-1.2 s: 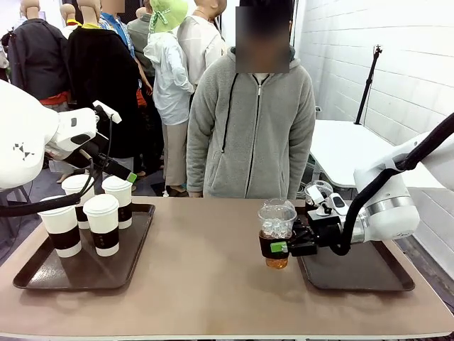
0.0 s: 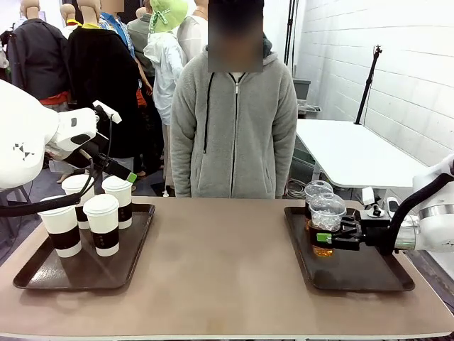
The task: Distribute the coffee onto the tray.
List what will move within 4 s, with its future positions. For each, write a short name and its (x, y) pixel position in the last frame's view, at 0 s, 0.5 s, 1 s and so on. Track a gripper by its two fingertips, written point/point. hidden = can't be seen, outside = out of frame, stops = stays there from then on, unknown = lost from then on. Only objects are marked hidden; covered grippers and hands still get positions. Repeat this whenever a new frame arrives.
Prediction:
clear cup of iced coffee: (326, 223) (329, 228) stops
robot's right gripper: (317, 226)/(317, 236) (321, 232)/(320, 243) (321, 232)/(320, 244) (321, 233)/(319, 244) (321, 233)/(319, 244) (324, 234)/(322, 248) (338, 237)/(335, 251) (352, 238)/(348, 252) (352, 239)/(348, 253)

